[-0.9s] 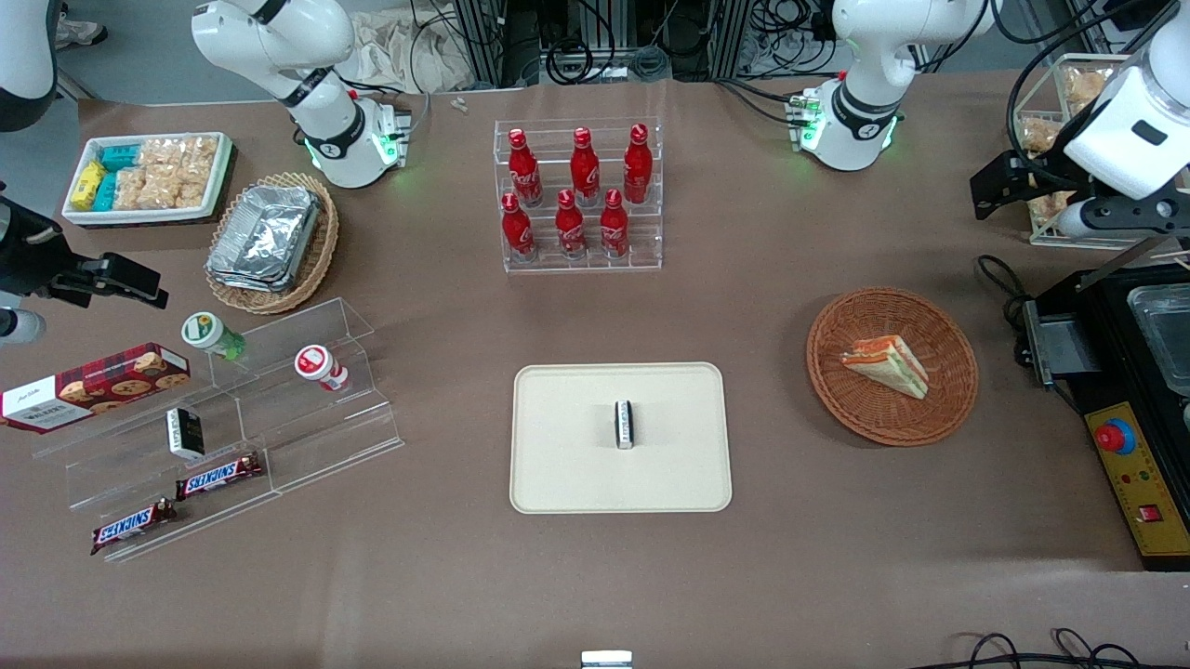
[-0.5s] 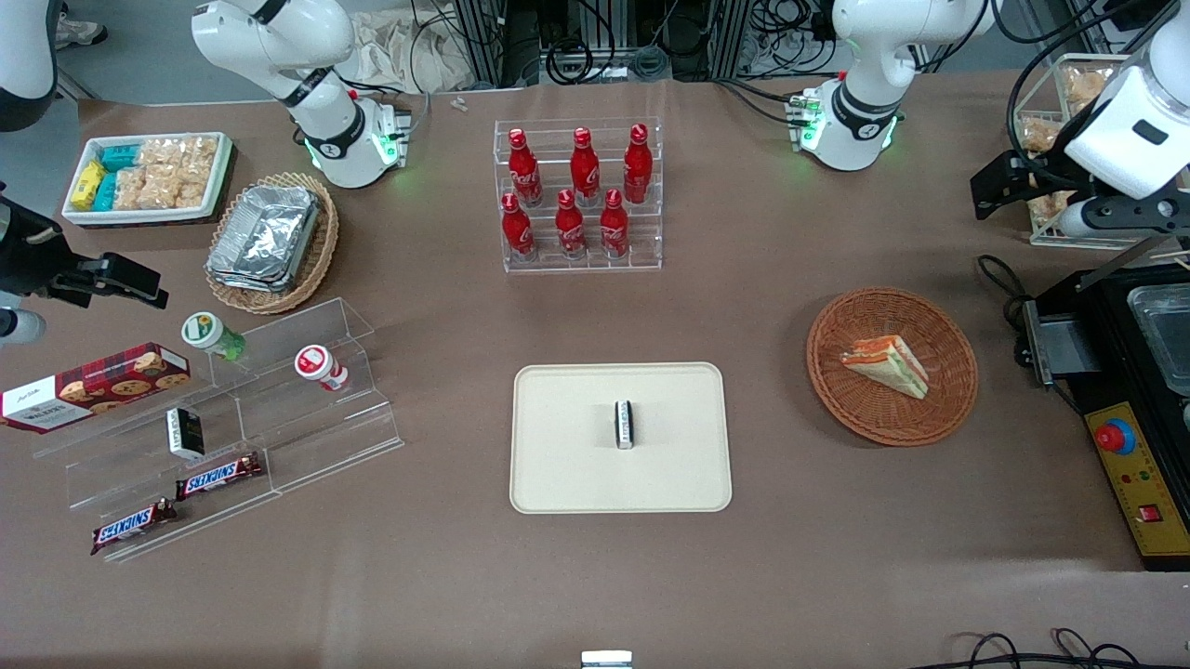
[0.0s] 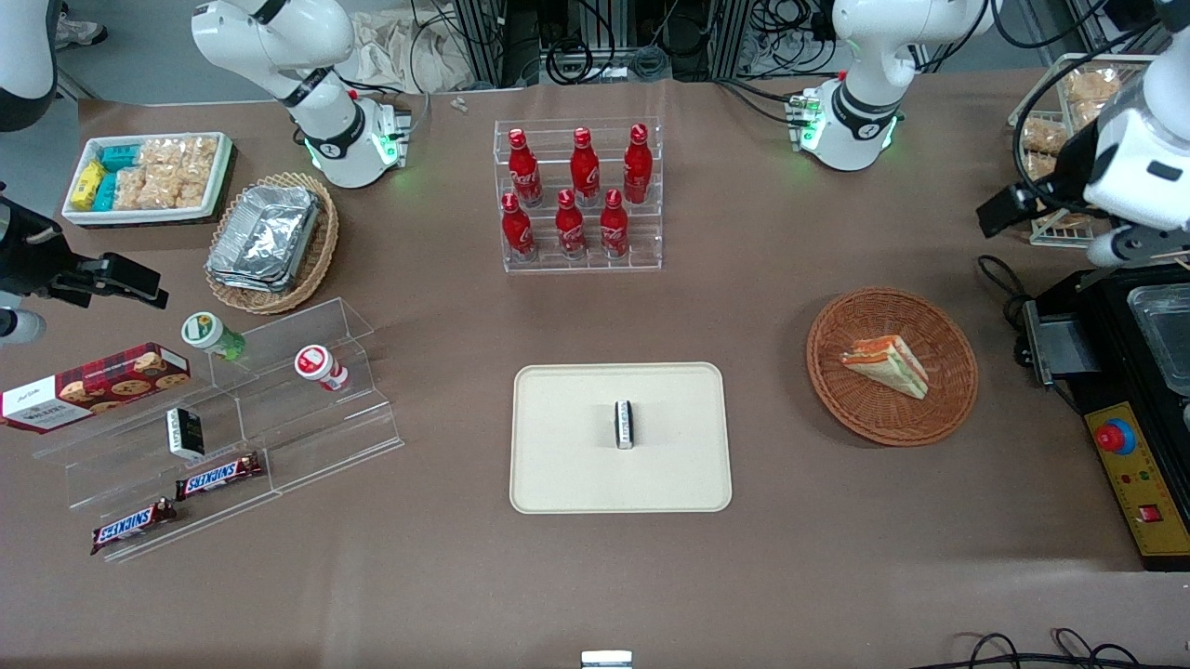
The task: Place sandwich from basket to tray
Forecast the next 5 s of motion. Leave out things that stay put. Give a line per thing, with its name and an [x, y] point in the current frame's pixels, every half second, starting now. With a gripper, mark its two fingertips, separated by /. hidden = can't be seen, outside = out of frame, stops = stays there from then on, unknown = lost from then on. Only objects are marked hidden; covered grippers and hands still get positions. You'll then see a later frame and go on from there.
triangular sandwich: [889, 364] [889, 364] [889, 364] [889, 364] [889, 364] [891, 363] [856, 349] [776, 397] [719, 433] stops
gripper: [986, 233]/[1061, 210] [958, 305]/[1003, 260] [922, 341]/[945, 294] [894, 368]/[914, 323] [881, 373]/[898, 334] [887, 362]/[895, 347] [849, 331]/[859, 325] [733, 360]/[744, 360] [711, 395]/[722, 396] [708, 398]/[734, 402] [696, 398]/[747, 404]

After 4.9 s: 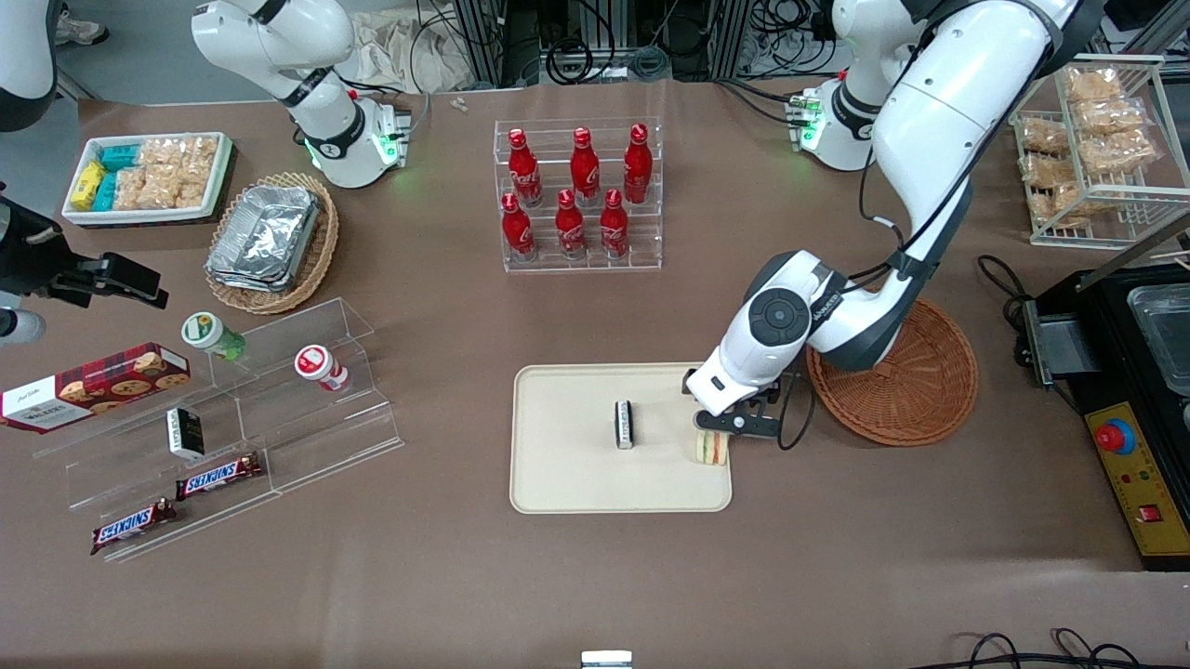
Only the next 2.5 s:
triangular sandwich: [712, 439] [712, 439] [712, 439] [687, 420] [677, 413] [677, 413]
gripper: [697, 397]/[746, 403] [696, 405]/[747, 409] [693, 406]/[745, 409] [714, 392]/[771, 391] [834, 296]/[902, 292] [974, 206]/[1052, 194]

